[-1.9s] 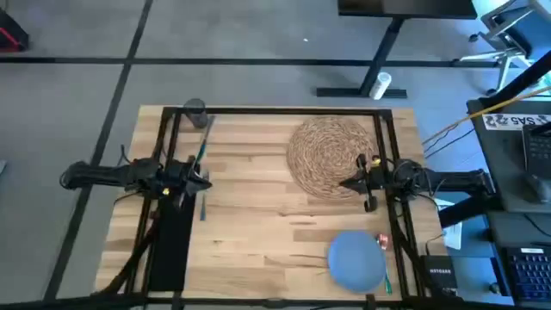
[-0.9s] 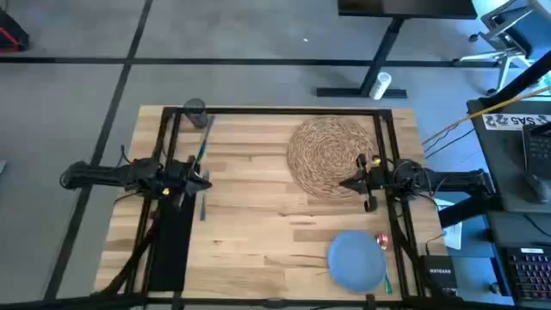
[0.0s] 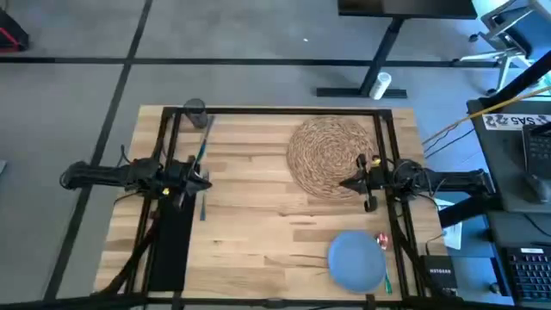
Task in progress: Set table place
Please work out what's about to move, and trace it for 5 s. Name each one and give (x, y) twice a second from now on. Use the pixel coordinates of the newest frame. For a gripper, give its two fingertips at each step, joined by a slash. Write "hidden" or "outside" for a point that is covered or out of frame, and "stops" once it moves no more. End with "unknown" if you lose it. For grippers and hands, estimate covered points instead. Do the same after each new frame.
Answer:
left gripper: (212, 185)/(212, 183) (212, 185)/(212, 183) (212, 185)/(212, 183) (197, 172)/(197, 169) (203, 166)/(203, 164) (211, 173)/(214, 171) (205, 181)/(213, 180) (200, 188)/(212, 188) stops

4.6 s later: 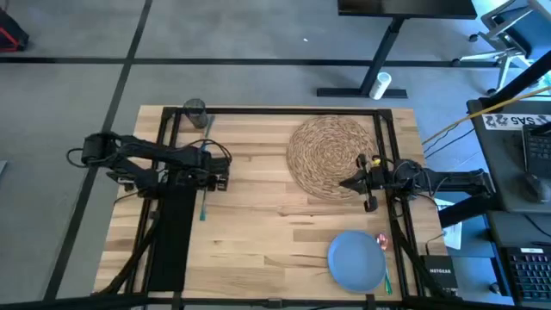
iridescent fork: (204, 195) (204, 195) (205, 195) (210, 191) (216, 174) (218, 147) (228, 139) (229, 135) stops
left gripper: (201, 189)/(211, 189) (204, 189)/(208, 189) (205, 189)/(208, 189) (210, 184)/(214, 184) (215, 168)/(218, 168) (215, 141)/(219, 141) (226, 132)/(229, 132) stops

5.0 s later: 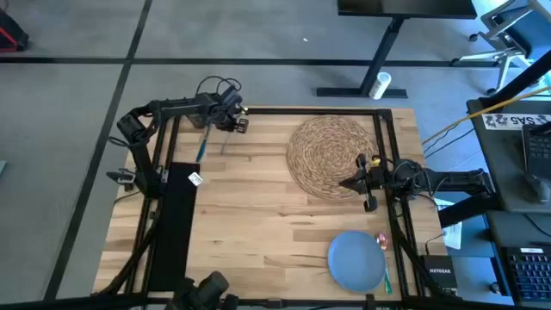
left gripper: (227, 130)/(231, 130) (231, 131)/(234, 132) (231, 131)/(235, 132) (232, 131)/(235, 132) (233, 129)/(236, 130) (233, 128)/(237, 129) (230, 125)/(236, 126) (226, 123)/(237, 126) (230, 133)/(239, 137) (251, 154)/(256, 153) (278, 167)/(280, 166)
right gripper: (339, 183)/(339, 184) (339, 183)/(339, 184) (339, 183)/(339, 184) (339, 183)/(339, 184) (339, 183)/(339, 184) (339, 183)/(339, 184) (339, 183)/(339, 184) (339, 183)/(339, 184) (339, 183)/(339, 184) (339, 183)/(339, 184) (353, 164)/(353, 165)

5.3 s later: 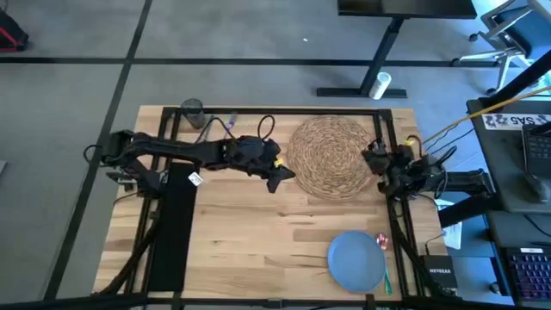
black folded napkin with white tag: (175, 226) (175, 226) (175, 226) (175, 226) (175, 226) (175, 226) (175, 226) (182, 226) (197, 221) (203, 217) (208, 218)
left gripper: (295, 176)/(295, 174) (281, 190)/(281, 188) (256, 203)/(256, 200) (215, 212)/(217, 210) (185, 213)/(187, 211) (174, 213)/(176, 211) (165, 213)/(168, 212) (167, 215)/(169, 213) (178, 210)/(180, 208) (184, 200)/(186, 199) (187, 201)/(189, 199)
right gripper: (362, 152)/(362, 153) (358, 150)/(358, 152) (346, 153)/(346, 155) (323, 147)/(323, 149) (322, 140)/(322, 142) stops

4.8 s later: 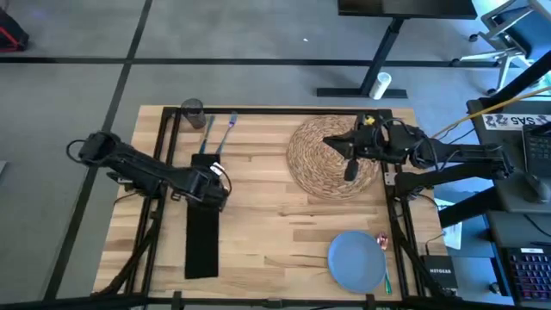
black folded napkin with white tag: (203, 217) (214, 220) (228, 210) (237, 205) (238, 205) (246, 206) (248, 203) stops
left gripper: (181, 198)/(182, 196) (195, 205)/(197, 203) (207, 195)/(209, 193) (214, 194)/(215, 193) (221, 211)/(223, 210) (237, 216)/(239, 215) (242, 214)/(244, 212) (253, 211)/(254, 210) (282, 208)/(284, 206) (303, 199)/(303, 197) (308, 189)/(308, 187)
right gripper: (323, 139)/(323, 140) (323, 139)/(323, 140) (323, 139)/(323, 140) (323, 139)/(323, 140) (323, 138)/(323, 140) (324, 137)/(324, 139) (324, 136)/(324, 139) (324, 137)/(324, 139) (323, 142)/(323, 144) (323, 150)/(323, 152) (321, 152)/(321, 154)

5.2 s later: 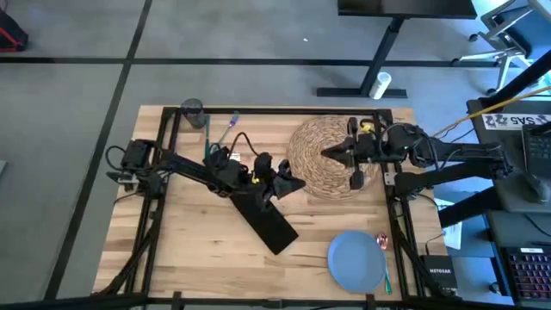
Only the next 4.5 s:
left gripper: (306, 184)/(306, 183) (303, 185)/(303, 183) (302, 199)/(302, 196) (296, 214)/(297, 211) (276, 232)/(280, 227) (270, 236)/(278, 228) (265, 240)/(276, 229) (260, 242)/(274, 229) (260, 243)/(275, 230) (262, 246)/(277, 233)
right gripper: (320, 152)/(320, 153) (315, 158)/(315, 159) (315, 157)/(316, 162) (315, 156)/(316, 164) (317, 155)/(317, 163) (318, 154)/(317, 162) (318, 152)/(317, 160) (319, 151)/(318, 158) stops

